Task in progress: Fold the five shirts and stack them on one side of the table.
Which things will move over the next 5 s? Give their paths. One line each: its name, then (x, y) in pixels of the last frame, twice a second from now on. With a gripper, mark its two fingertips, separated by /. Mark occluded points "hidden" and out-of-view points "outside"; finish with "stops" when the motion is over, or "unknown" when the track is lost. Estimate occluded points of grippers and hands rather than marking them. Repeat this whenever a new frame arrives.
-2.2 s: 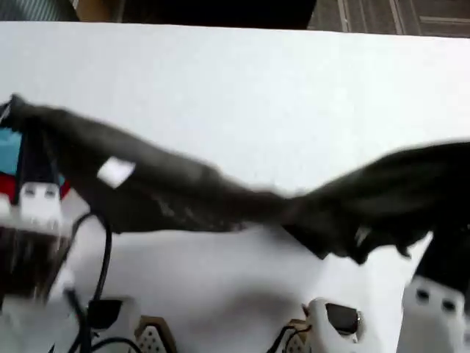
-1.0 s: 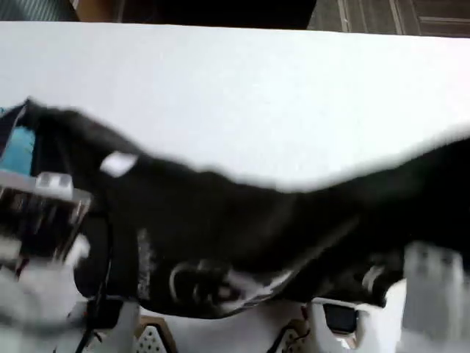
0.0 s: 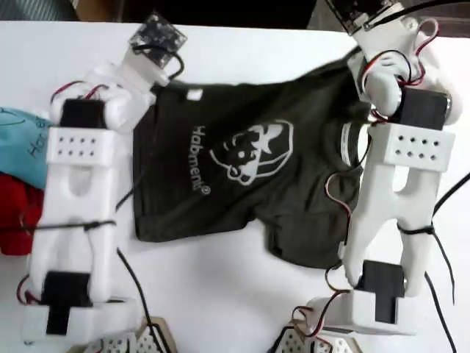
dark olive T-shirt: (261, 163) (258, 175) (256, 184) (254, 187) (253, 188) (253, 189) (253, 189) (253, 189) (253, 189) (253, 187) (253, 184)
left gripper: (144, 92)/(137, 88) (145, 123)/(139, 119) (149, 165)/(143, 161) (146, 210)/(140, 205) (145, 223)/(140, 219) (145, 228)/(140, 223) (145, 228)/(136, 220) (141, 201)/(123, 187) (143, 163)/(123, 146) (150, 155)/(137, 144) (148, 148)/(139, 142)
right gripper: (368, 65)/(375, 61) (360, 95)/(367, 91) (353, 137)/(360, 133) (345, 202)/(351, 198) (340, 224)/(347, 220) (337, 238)/(344, 235) (331, 252)/(340, 247) (331, 240)/(346, 230) (334, 199)/(353, 186) (327, 163)/(341, 155) (328, 152)/(335, 148)

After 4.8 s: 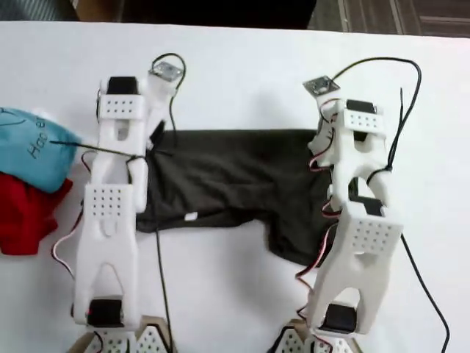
dark olive T-shirt: (253, 185) (252, 183) (252, 182) (246, 184) stops
left gripper: (147, 149)/(141, 145) (149, 147)/(135, 138) (154, 182)/(134, 166) (134, 200)/(123, 191) (127, 192)/(114, 182) (136, 208)/(117, 194) (140, 223)/(121, 210) stops
right gripper: (325, 153)/(331, 149) (332, 151)/(342, 147) (330, 173)/(350, 162) (323, 225)/(340, 213) (320, 243)/(336, 231) (317, 260)/(333, 247) (312, 267)/(326, 253) (307, 263)/(319, 248) (307, 247)/(314, 238) (308, 218)/(314, 212) (310, 213)/(320, 198)

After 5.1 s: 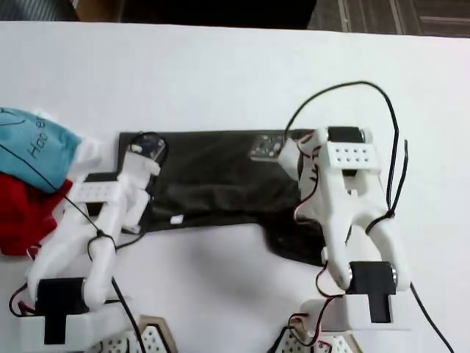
dark olive T-shirt: (243, 185) (243, 185) (243, 185) (243, 184) (242, 183) (240, 182) (239, 181) (238, 180) (238, 180) (236, 178) (234, 175)
right gripper: (311, 212)/(321, 195) (303, 227)/(313, 210) (296, 242)/(306, 226) (291, 251)/(300, 236) (293, 235)/(301, 223) (296, 219)/(302, 210) (298, 206)/(303, 199) (297, 194)/(305, 183) (296, 192)/(303, 181) (296, 185)/(301, 178) (293, 161)/(299, 154)

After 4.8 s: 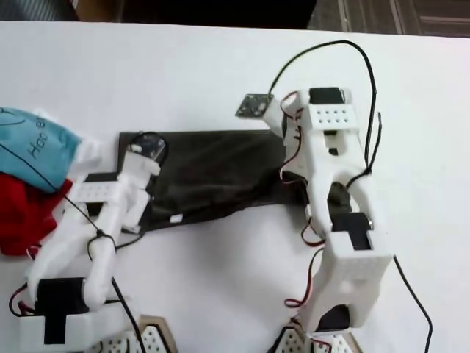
right gripper: (296, 166)/(301, 160) (289, 153)/(295, 145) (296, 166)/(307, 150) (299, 205)/(311, 189) (304, 209)/(311, 200) (320, 187)/(326, 180) (304, 169)/(310, 162) (315, 149)/(321, 143) (339, 148)/(347, 140) (338, 149)/(348, 139) (331, 149)/(343, 138)

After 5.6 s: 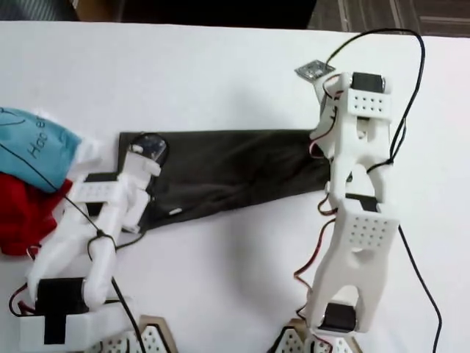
left gripper: (137, 225)/(119, 212) (137, 225)/(119, 212) (137, 225)/(119, 212) (137, 224)/(118, 211) (135, 222)/(116, 211) (133, 204)/(112, 194) (132, 183)/(108, 176) (129, 177)/(110, 171) (124, 176)/(116, 173) (123, 162)/(116, 159) (141, 151)/(134, 148)
right gripper: (323, 149)/(336, 137) (349, 176)/(363, 164) (345, 182)/(360, 170) (317, 169)/(332, 156) (317, 173)/(332, 161) (316, 191)/(328, 181) (315, 204)/(324, 197) (314, 204)/(322, 198) (321, 206)/(330, 199) (338, 209)/(348, 203) (355, 214)/(366, 209)

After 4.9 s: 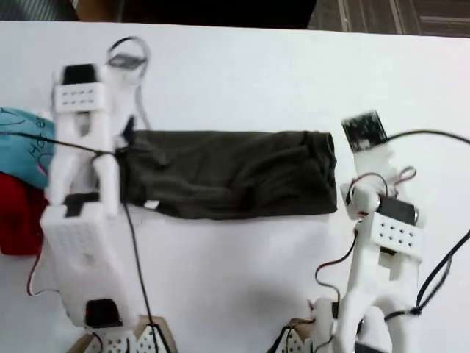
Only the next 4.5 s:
dark olive T-shirt: (225, 174) (252, 174) (272, 173) (283, 171) stops
left gripper: (122, 152)/(115, 149) (216, 148)/(211, 144) (284, 149)/(280, 144) (314, 155)/(311, 149) (307, 154)/(295, 137) (149, 118)/(129, 110) (93, 166)/(74, 166) (97, 213)/(81, 214) (99, 221)/(86, 222) (99, 221)/(86, 222)
right gripper: (351, 211)/(362, 206) (372, 223)/(380, 222) (384, 231)/(392, 232) (385, 231)/(392, 232) (385, 231)/(392, 232) (373, 217)/(383, 216) (327, 154)/(343, 145) (297, 141)/(313, 130) (312, 154)/(320, 147) (315, 154)/(328, 144)

